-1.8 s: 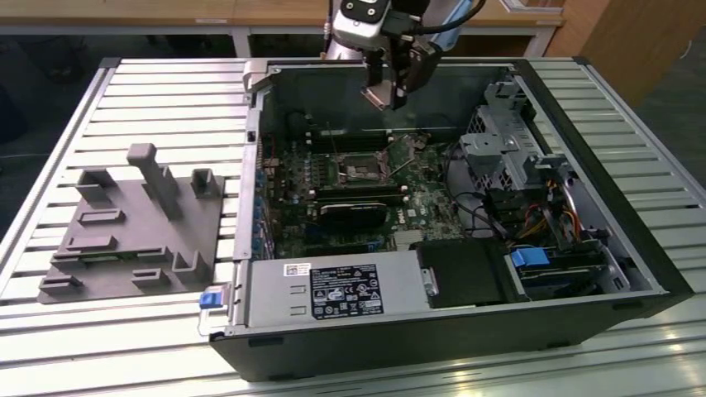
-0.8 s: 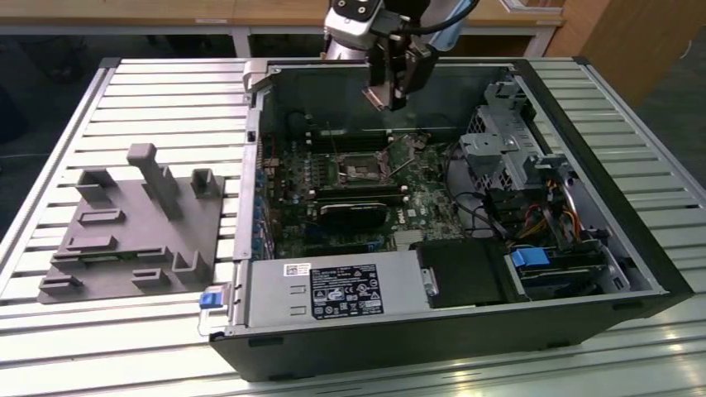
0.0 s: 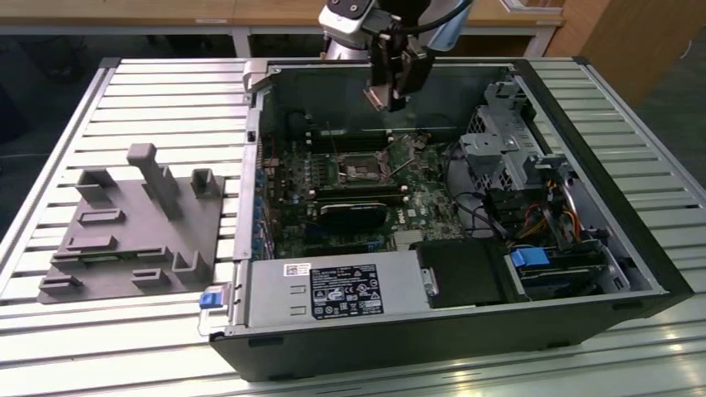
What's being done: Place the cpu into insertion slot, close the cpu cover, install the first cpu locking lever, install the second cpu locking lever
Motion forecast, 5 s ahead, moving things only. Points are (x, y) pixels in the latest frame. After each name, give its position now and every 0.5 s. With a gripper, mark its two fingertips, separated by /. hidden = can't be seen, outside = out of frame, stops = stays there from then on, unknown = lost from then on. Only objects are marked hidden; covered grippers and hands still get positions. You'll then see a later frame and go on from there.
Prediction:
silver CPU chip: (384, 96) (385, 97) (385, 98) (385, 100) (385, 103) (385, 106) (386, 109) (386, 112) (386, 115) stops
gripper: (393, 123)/(379, 102) (393, 123)/(380, 102) (392, 125)/(381, 103) (392, 127)/(380, 106) (391, 130)/(381, 108) (390, 134)/(382, 111) (389, 137)/(383, 114) (388, 139)/(383, 117) (388, 141)/(382, 119) stops

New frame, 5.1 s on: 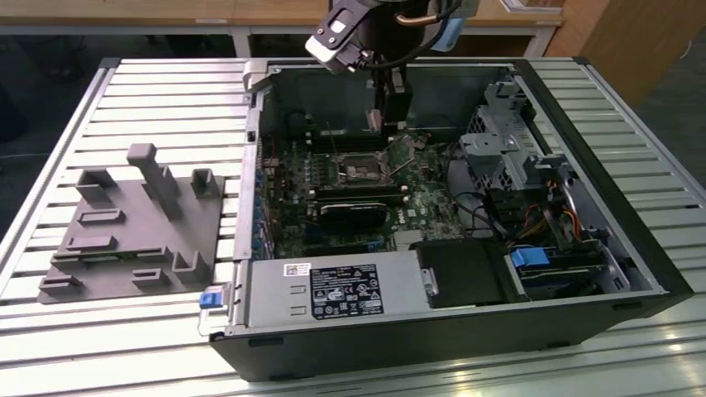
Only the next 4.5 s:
silver CPU chip: (385, 119) (385, 121) (384, 123) (383, 126) (381, 130) (380, 134) (379, 137) (377, 141) (376, 143) (376, 146)
gripper: (387, 146)/(382, 124) (387, 147)/(381, 125) (386, 148)/(381, 126) (385, 151)/(380, 129) (382, 155)/(378, 132) (381, 159)/(378, 137) (380, 162)/(377, 140) (379, 165)/(375, 144) stops

